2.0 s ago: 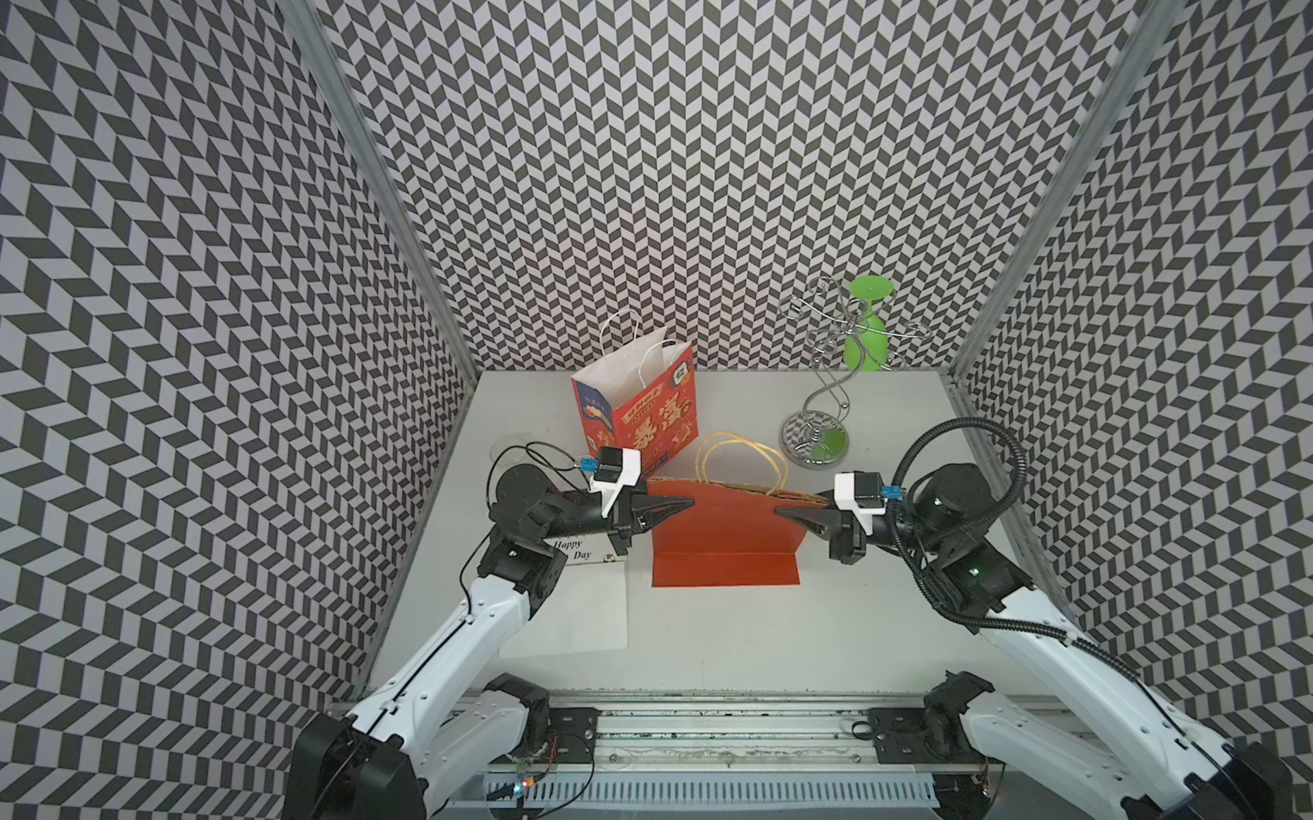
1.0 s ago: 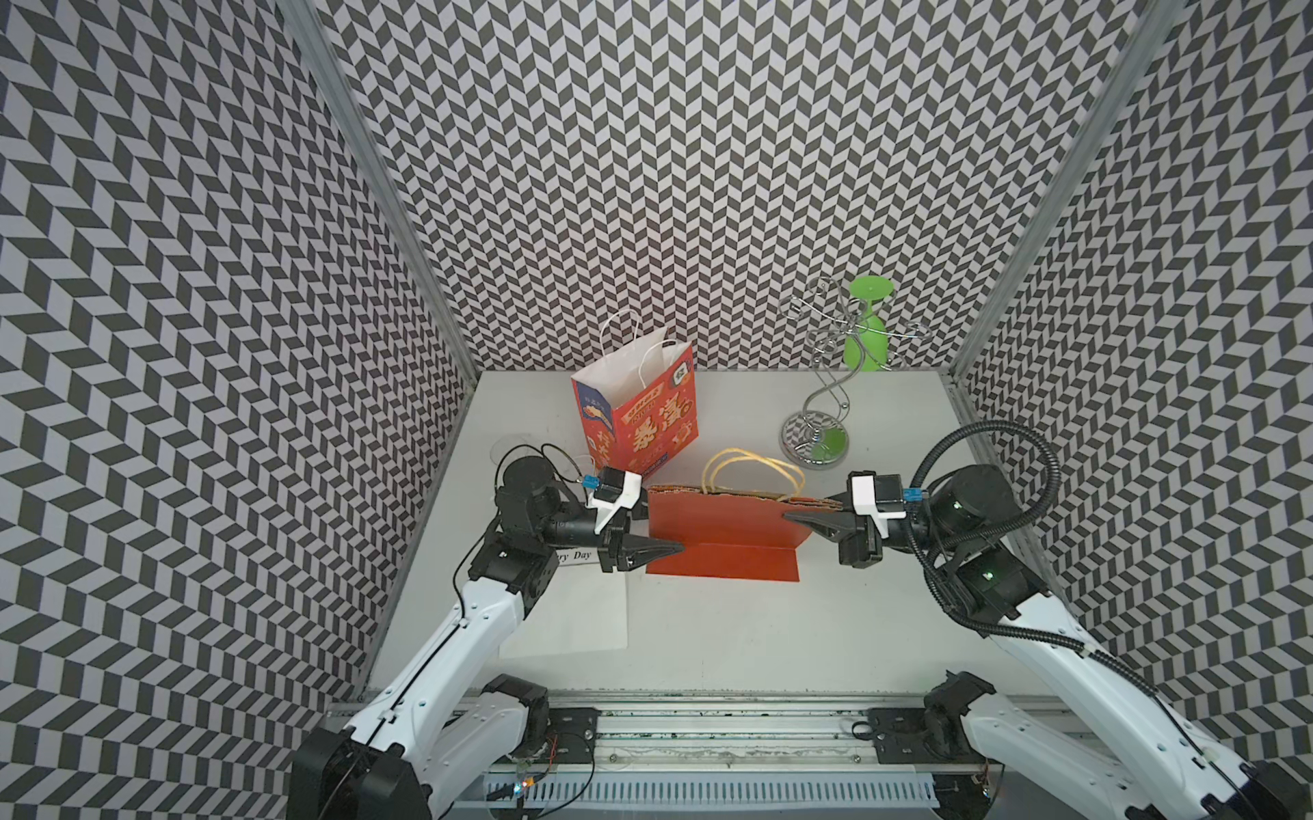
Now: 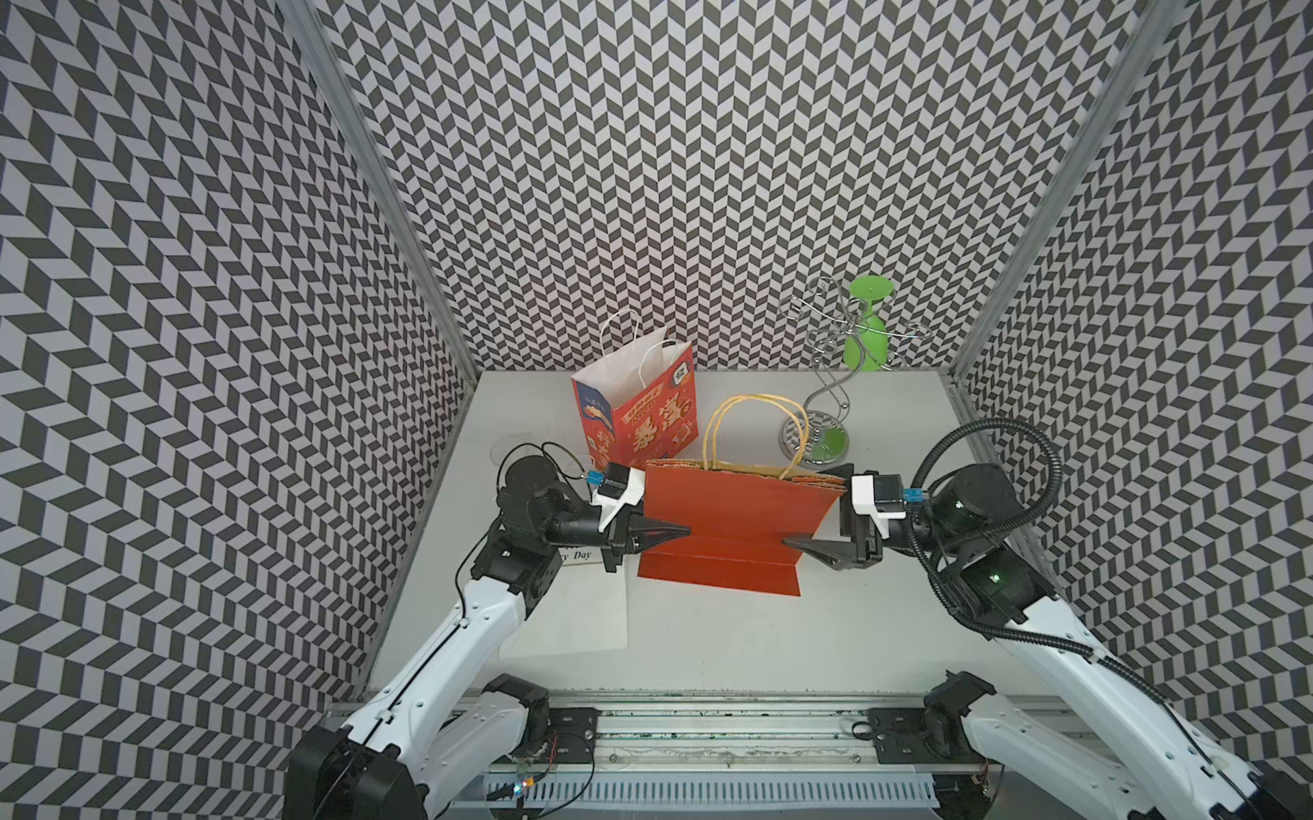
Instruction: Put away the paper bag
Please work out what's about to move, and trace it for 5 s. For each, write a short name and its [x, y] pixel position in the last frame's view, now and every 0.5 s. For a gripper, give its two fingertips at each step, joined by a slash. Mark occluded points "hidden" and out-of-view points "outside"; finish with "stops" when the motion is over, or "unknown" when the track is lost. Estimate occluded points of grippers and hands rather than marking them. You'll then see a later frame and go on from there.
plain red paper bag with gold base: [730, 525] [730, 504] [732, 496] [734, 491] [738, 496] [736, 495] [741, 489] [726, 508] [712, 493] [715, 496] [719, 507]
left gripper: [691, 529]/[691, 533] [687, 510]/[687, 515] [688, 505]/[688, 509] [691, 502]/[691, 506] [695, 509]/[695, 513] [688, 503]/[690, 515] [638, 462]/[656, 520] [659, 514]/[670, 545] [684, 536]/[684, 541] stops
right gripper: [802, 474]/[780, 539] [825, 494]/[802, 562] [833, 489]/[807, 553] [836, 492]/[810, 551] [818, 519]/[804, 567] [796, 526]/[785, 541] [795, 521]/[791, 527] [782, 536]/[780, 542] [778, 525]/[770, 547] [781, 513]/[771, 541] [772, 510]/[770, 519]

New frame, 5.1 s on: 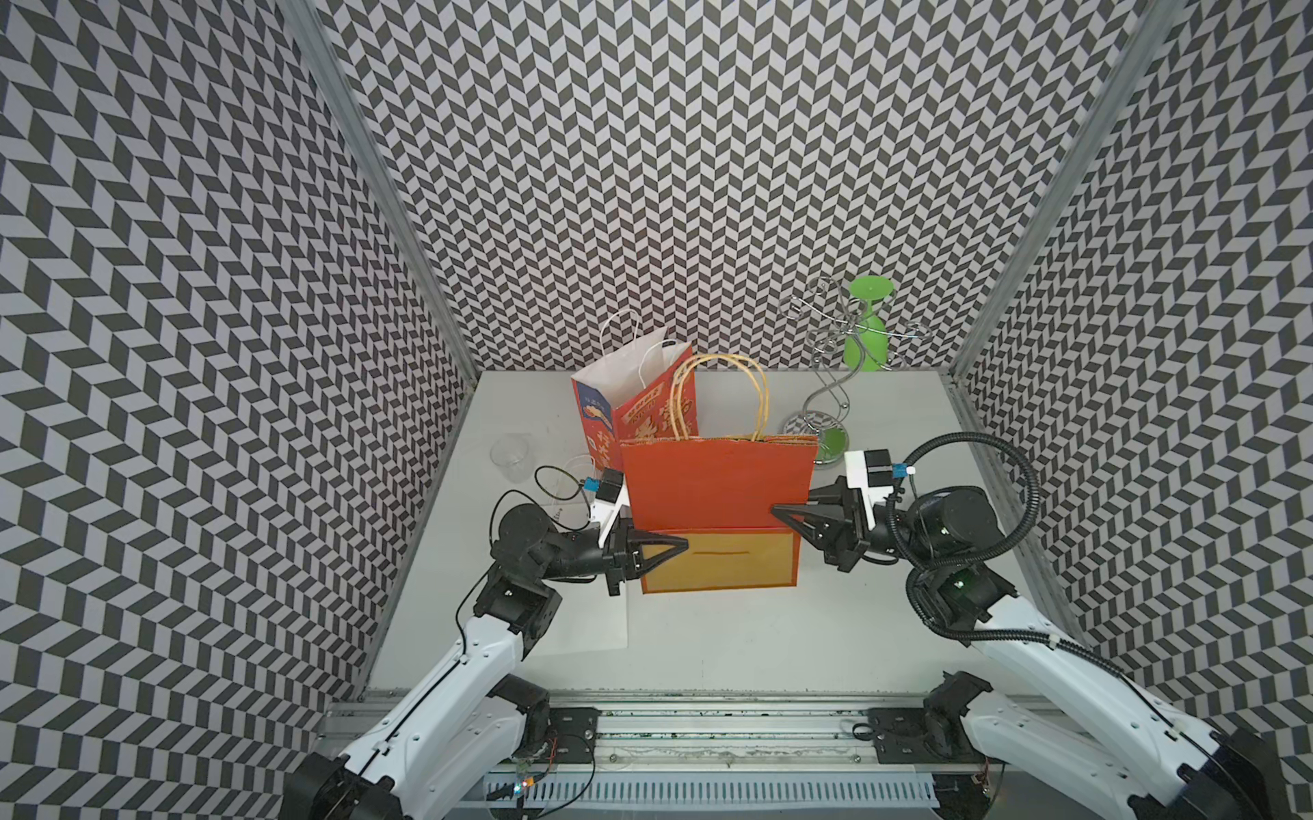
plain red paper bag with gold base: [720, 508] [721, 518] [722, 527] [722, 531] [719, 522] [719, 508] [728, 511] [730, 511] [726, 524] [725, 536] [719, 536]
left gripper: [689, 541]/[689, 545] [689, 548]/[689, 552] [689, 554]/[689, 558] [689, 557]/[689, 561] [687, 549]/[687, 554] [688, 541]/[688, 545] [693, 541]/[693, 545] [687, 525]/[687, 529] [684, 515]/[684, 520] [680, 497]/[682, 503] [634, 462]/[654, 473]
right gripper: [769, 506]/[769, 510] [775, 497]/[775, 502] [781, 488]/[781, 494] [785, 475]/[783, 493] [792, 478]/[783, 515] [787, 514]/[778, 548] [773, 546]/[773, 550] [775, 548]/[775, 552] [773, 554]/[773, 558] [771, 564]/[771, 568] [761, 572]/[761, 576]

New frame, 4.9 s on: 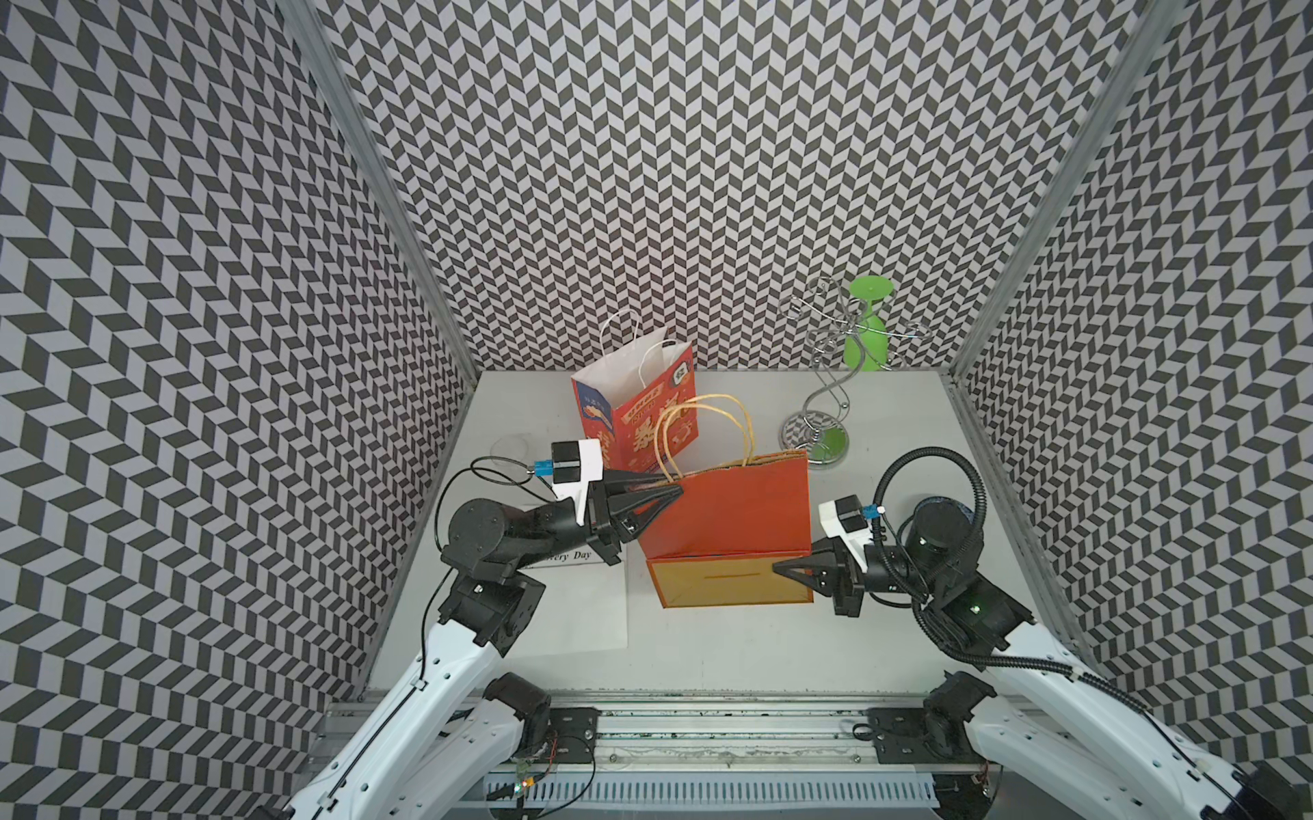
plain red paper bag with gold base: [728, 531] [681, 556] [542, 572] [549, 577] [552, 583] [559, 579] stops
left gripper: [677, 478]/[683, 490] [460, 398]/[538, 404] [380, 435]/[455, 410] [402, 435]/[473, 410] [430, 441]/[489, 418] [446, 450]/[503, 427] [474, 443]/[524, 426] [569, 390]/[581, 415] [612, 357]/[607, 395] [621, 338]/[614, 371] [629, 319]/[621, 346]
right gripper: [771, 566]/[771, 570] [718, 597]/[718, 601] [583, 601]/[583, 605] [574, 597]/[574, 601] [577, 604]/[577, 608] [594, 594]/[595, 602] [642, 566]/[642, 587] [734, 513]/[711, 528] [776, 494]/[744, 508] [785, 498]/[752, 514] [793, 502]/[761, 520]

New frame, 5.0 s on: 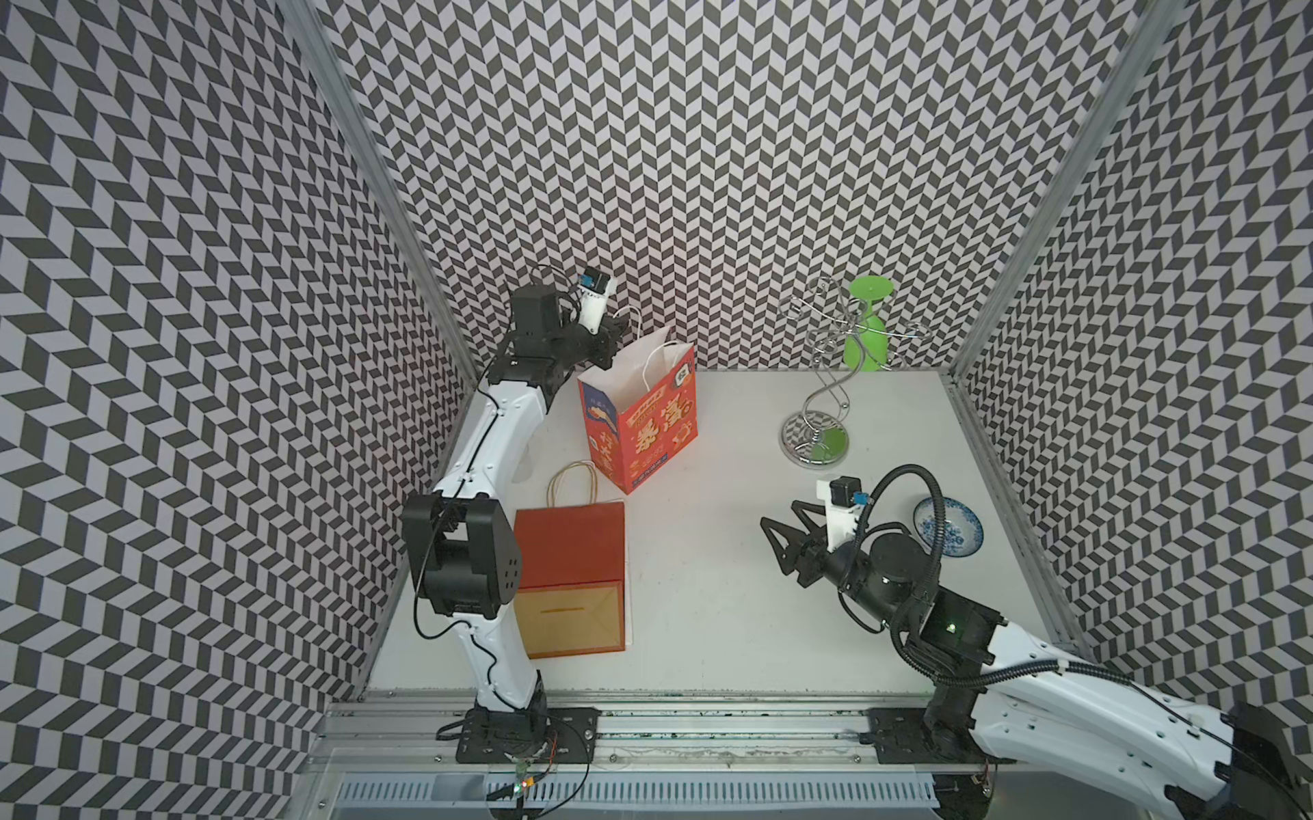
printed red paper bag with white handles: [638, 410] [669, 410] [697, 433] [703, 507] [711, 495] [723, 475] [724, 478] stops
left gripper: [630, 318]/[622, 344] [667, 334]/[662, 348] [701, 360]/[701, 366] [713, 408]/[713, 412] [723, 408]/[723, 412] [731, 406]/[731, 410] [732, 408]/[732, 412] [731, 410]/[731, 414] [732, 399]/[734, 418] [691, 358]/[705, 400] [613, 363]/[648, 405]
right gripper: [794, 502]/[761, 521] [827, 485]/[791, 508] [853, 476]/[815, 509] [827, 507]/[802, 558] [797, 522]/[780, 571] [810, 505]/[784, 547] [812, 483]/[783, 518] [793, 482]/[772, 515] [777, 482]/[761, 513] [766, 470]/[751, 498] [763, 469]/[749, 495]

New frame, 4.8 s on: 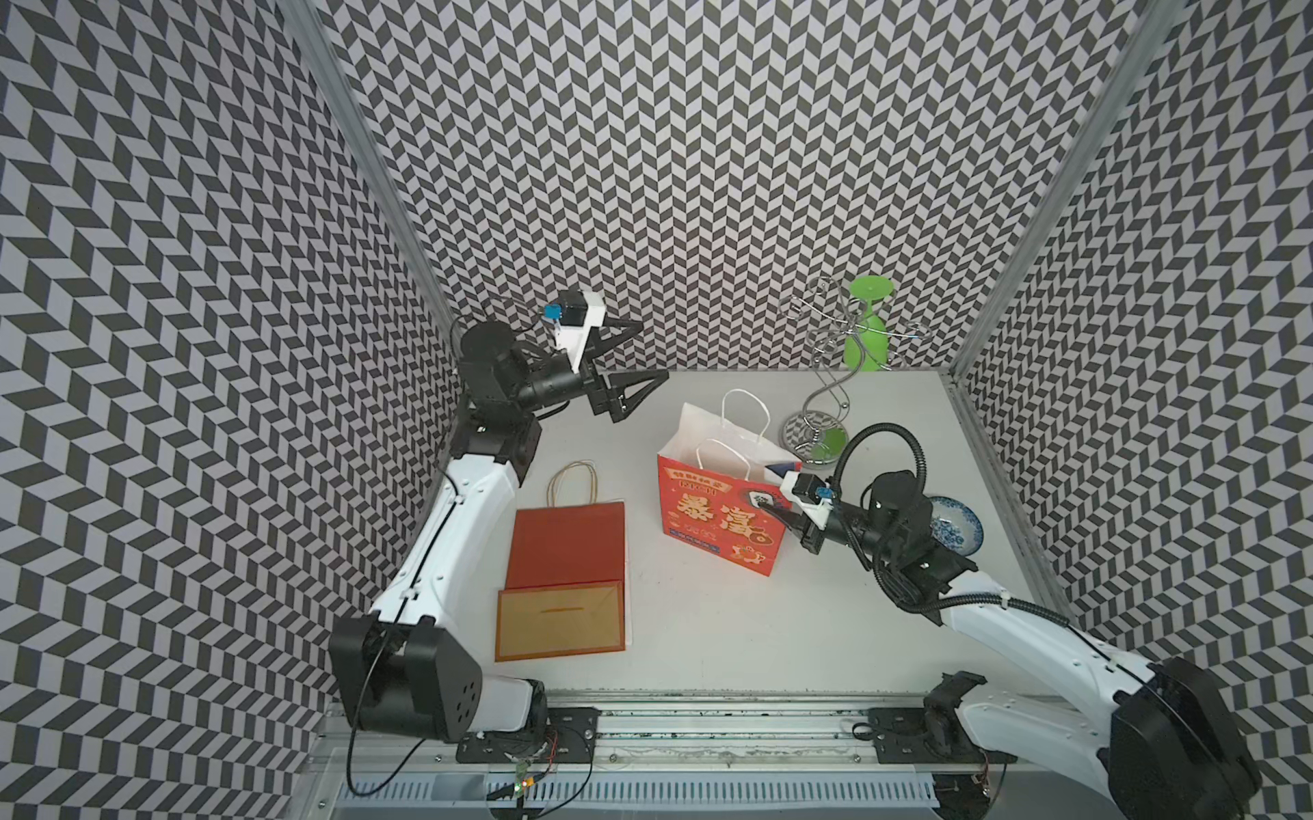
printed red paper bag with white handles: [726, 488] [726, 488] [718, 478] [716, 502] [718, 521] [725, 528] [727, 526] [730, 525] [730, 526] [721, 515] [724, 500]
left gripper: [644, 324]/[669, 375] [577, 408]/[624, 439] [577, 435]/[622, 453] [624, 467]/[654, 521] [656, 502]/[673, 550] [668, 517]/[682, 547] [665, 521]/[682, 551] [665, 529]/[679, 551] [668, 531]/[681, 550] [664, 516]/[684, 540] [658, 519]/[691, 543]
right gripper: [765, 467]/[749, 496] [761, 471]/[749, 494] [755, 482]/[751, 486] [757, 502]/[755, 506] [760, 509]/[757, 518] [766, 499]/[759, 525] [770, 510]/[763, 526] [779, 508]/[771, 529] [776, 507]/[770, 527] [769, 500]/[765, 512] [775, 488]/[772, 494]

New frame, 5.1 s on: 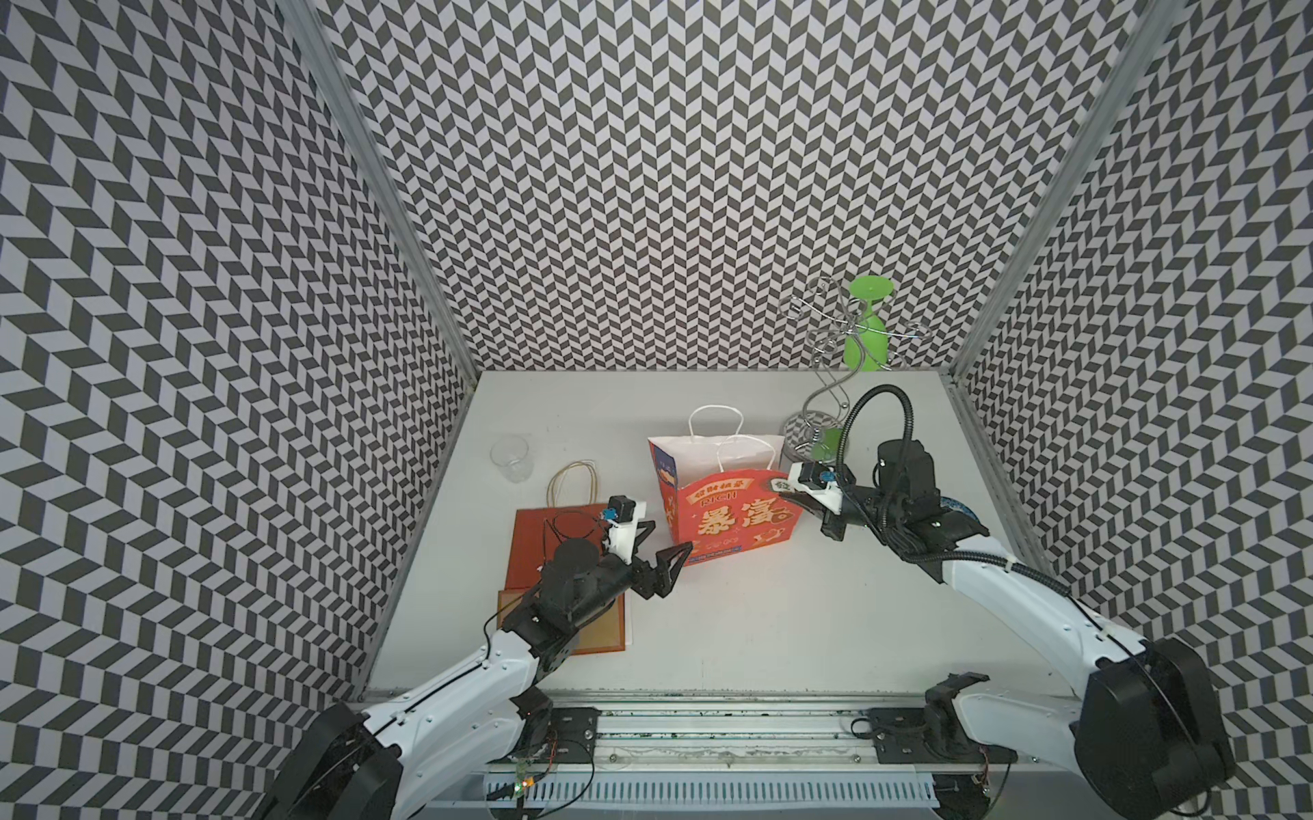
printed red paper bag with white handles: [726, 496] [729, 496] [731, 500] [733, 511] [727, 507] [725, 510] [722, 512] stops
left gripper: [656, 523]/[693, 545] [663, 529]/[695, 551] [672, 530]/[699, 550] [674, 532]/[701, 550] [650, 501]/[690, 532] [652, 481]/[692, 515] [672, 472]/[701, 511] [665, 484]/[691, 518] [670, 491]/[685, 512] [682, 502]/[686, 508] [689, 496]/[689, 500]

